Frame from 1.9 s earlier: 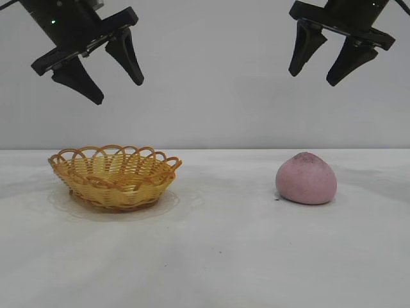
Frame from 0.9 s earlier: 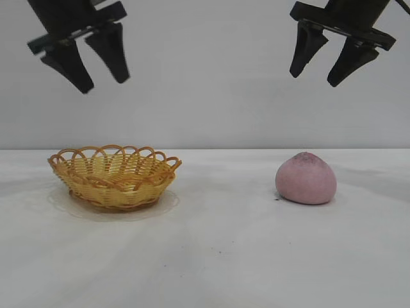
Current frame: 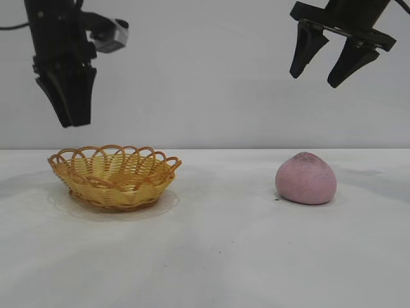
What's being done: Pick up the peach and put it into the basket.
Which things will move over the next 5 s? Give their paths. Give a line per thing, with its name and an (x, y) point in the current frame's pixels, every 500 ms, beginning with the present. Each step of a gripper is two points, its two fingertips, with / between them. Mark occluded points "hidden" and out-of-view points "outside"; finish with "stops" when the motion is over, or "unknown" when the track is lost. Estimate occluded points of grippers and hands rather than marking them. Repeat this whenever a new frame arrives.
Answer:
yellow wicker basket: (115, 178) (115, 178) (128, 168) (151, 150) (166, 139) (188, 147) (190, 157) (192, 175) stops
left gripper: (69, 126)/(81, 124) (81, 150)/(93, 149) (86, 148)/(98, 149) (98, 129)/(110, 130) (101, 128)/(112, 123) (118, 151)/(126, 140) (122, 161)/(131, 149) (115, 173)/(131, 163) (61, 141)/(95, 136) (10, 109)/(42, 107) outside

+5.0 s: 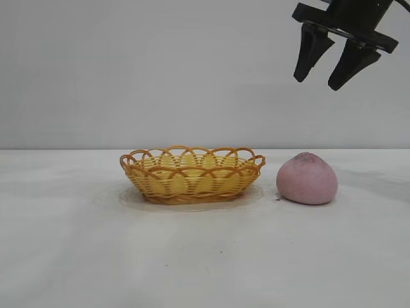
pink peach: (306, 179) (306, 179) (306, 179) (306, 179) (306, 179) (306, 179) (306, 179) (306, 179) (306, 179) (307, 179) (304, 145)
right gripper: (299, 81)/(334, 90) (299, 81)/(334, 90) (299, 81)/(334, 90) (301, 83)/(337, 90) (304, 85)/(339, 92) (305, 90)/(335, 96) (291, 79)/(321, 83) (285, 114)/(318, 117) (297, 158)/(327, 157) (309, 173)/(326, 168) (307, 137)/(319, 132)

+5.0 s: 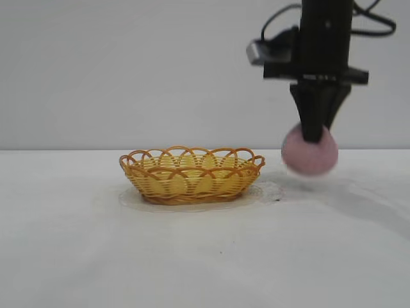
pink peach: (309, 150) (246, 95) (190, 139) (193, 161) (194, 167) stops
right gripper: (312, 142)/(324, 137) (250, 86)/(263, 81) (194, 132)/(206, 128) (191, 134)/(212, 131) (229, 131)/(252, 129) (324, 127)/(347, 125) (374, 93)/(399, 92) outside outside outside outside

